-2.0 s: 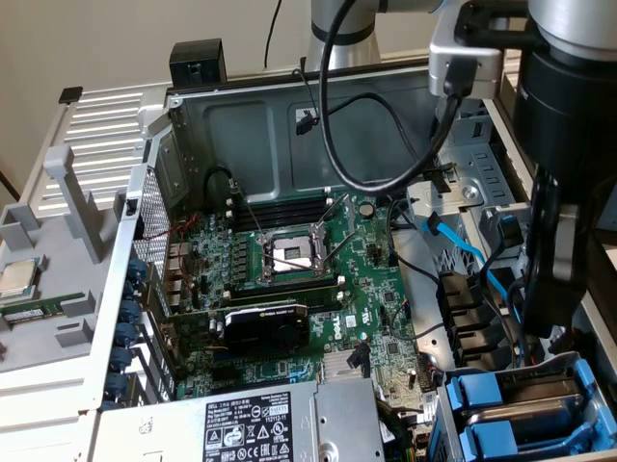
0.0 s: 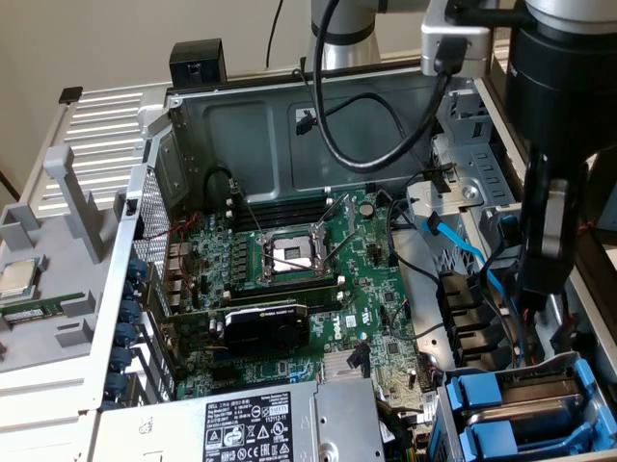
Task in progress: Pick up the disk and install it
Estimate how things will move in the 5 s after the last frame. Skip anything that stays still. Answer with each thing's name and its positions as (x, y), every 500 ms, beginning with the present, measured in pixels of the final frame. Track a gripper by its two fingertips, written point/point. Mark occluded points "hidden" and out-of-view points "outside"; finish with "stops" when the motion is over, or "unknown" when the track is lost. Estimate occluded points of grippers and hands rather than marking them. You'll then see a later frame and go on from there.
black robot gripper: (532, 312)/(529, 301) (533, 314)/(530, 303) (534, 316)/(531, 306) (536, 319)/(533, 309) (536, 322)/(534, 312) (534, 324)/(532, 314) (532, 328)/(531, 317) (530, 332)/(530, 320) (528, 334)/(529, 322) (526, 331)/(527, 320) (525, 326)/(527, 315)

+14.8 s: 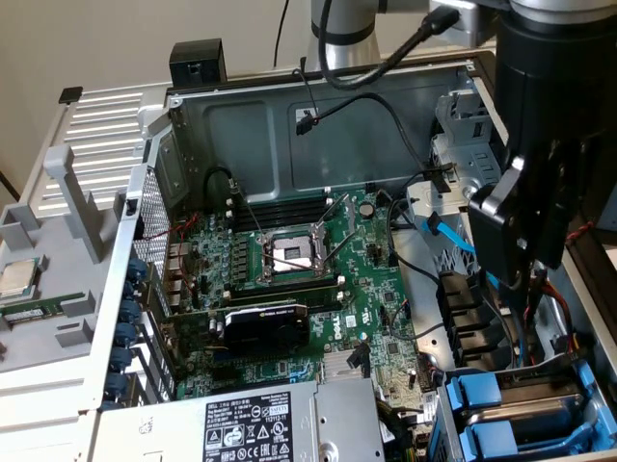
black robot gripper: (512, 308)/(529, 294) (515, 286)/(532, 272) (520, 265)/(537, 252) (528, 247)/(546, 234) (537, 251)/(554, 237) (542, 253)/(559, 239) (541, 253)/(559, 238) (541, 252)/(558, 238) (540, 252)/(558, 238) (540, 251)/(557, 238) (547, 279)/(563, 263)

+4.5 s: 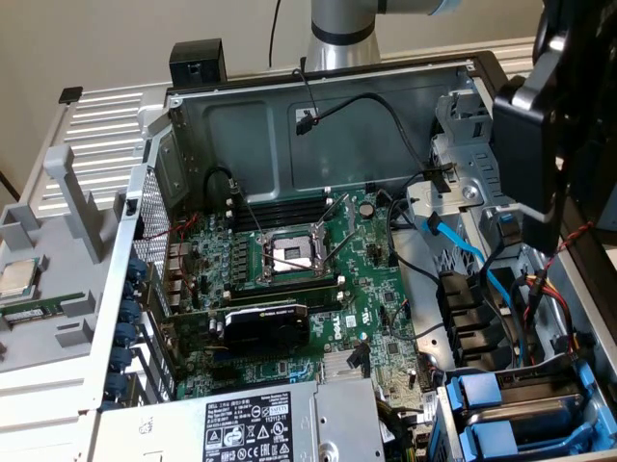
black robot gripper: (540, 251)/(557, 238) (547, 279)/(563, 263) (555, 307)/(569, 289) (562, 335)/(574, 315) (569, 363)/(580, 340) (573, 369)/(580, 345) (575, 369)/(578, 345) (575, 372)/(575, 346) (573, 378)/(571, 353) (572, 383)/(567, 357) (571, 385)/(563, 360)

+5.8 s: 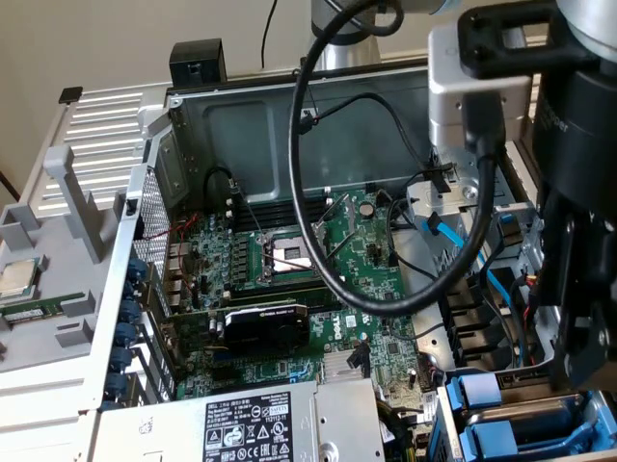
black robot gripper: (569, 390)/(557, 367) (570, 394)/(557, 372) (574, 404)/(558, 384) (580, 415)/(561, 396) (583, 413)/(563, 395) (590, 410)/(568, 394) (603, 403)/(578, 389) (607, 405)/(582, 392) (609, 409)/(583, 397) (609, 412)/(583, 402) (609, 416)/(583, 407)

